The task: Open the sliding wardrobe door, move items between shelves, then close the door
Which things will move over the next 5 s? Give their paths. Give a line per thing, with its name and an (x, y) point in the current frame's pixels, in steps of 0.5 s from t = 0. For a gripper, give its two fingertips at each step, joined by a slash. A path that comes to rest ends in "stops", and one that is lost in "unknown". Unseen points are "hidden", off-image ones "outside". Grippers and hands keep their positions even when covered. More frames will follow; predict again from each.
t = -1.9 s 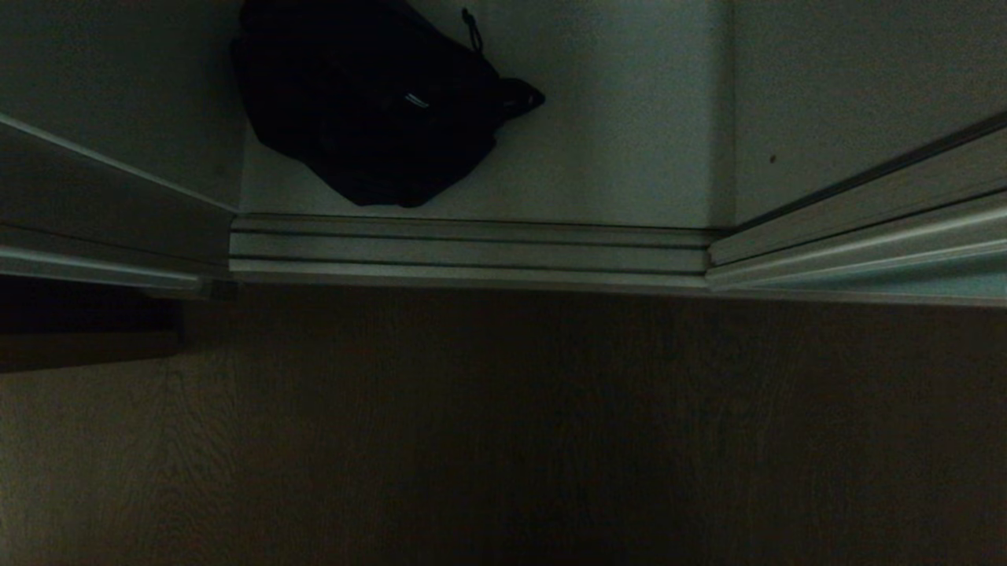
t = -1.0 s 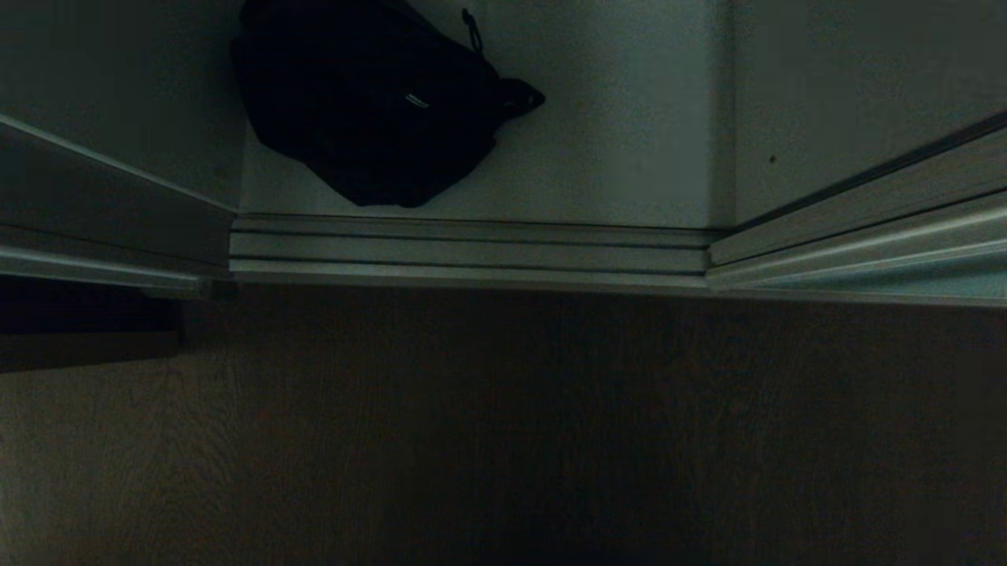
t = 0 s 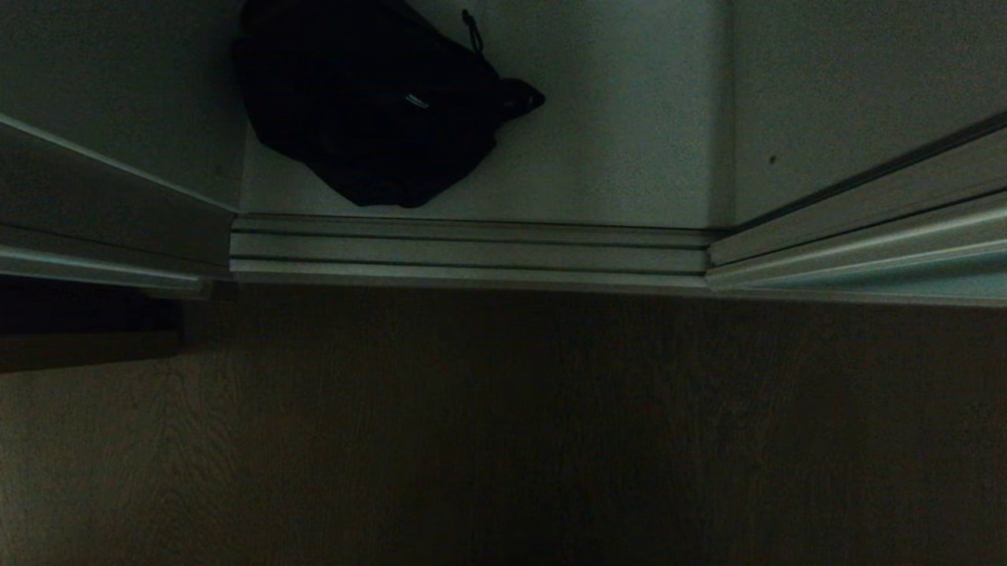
pale blue sliding wardrobe door: (913, 264) (913, 264) (913, 264) (906, 268) (899, 268) (894, 262) (891, 251) (885, 246) stops

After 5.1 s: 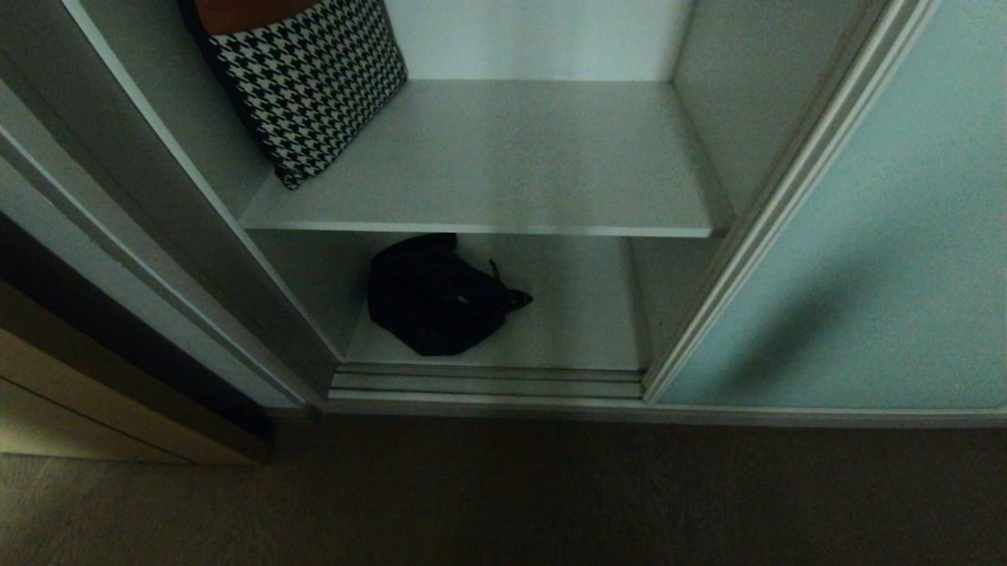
right gripper: outside outside outside outside outside outside outside outside (925, 126)/(924, 135) (885, 134)/(882, 142) (865, 139)/(861, 147)

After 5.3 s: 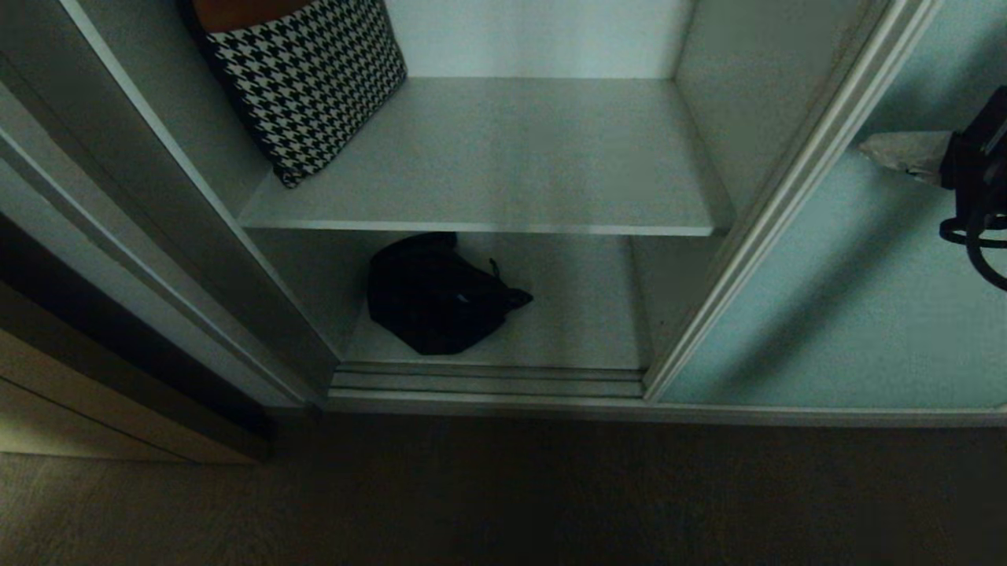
pale blue sliding wardrobe door: (878, 244) (878, 243) (874, 240) (852, 225) (811, 210) (751, 197) (695, 187) (644, 177) (604, 171) (576, 169) (558, 166)
right gripper: (862, 143)/(859, 151) (855, 148)/(853, 156) (833, 148)/(830, 156) (766, 147)/(764, 155) (676, 157)/(675, 165) (714, 135)/(711, 146) outside outside outside outside outside

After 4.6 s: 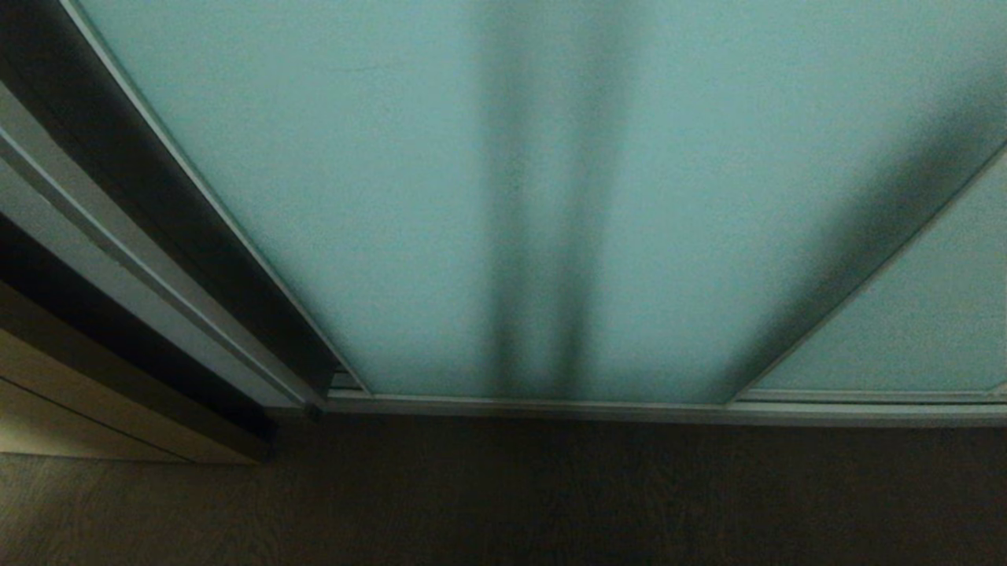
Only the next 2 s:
pale blue sliding wardrobe door: (571, 168) (555, 165) (546, 165) stops

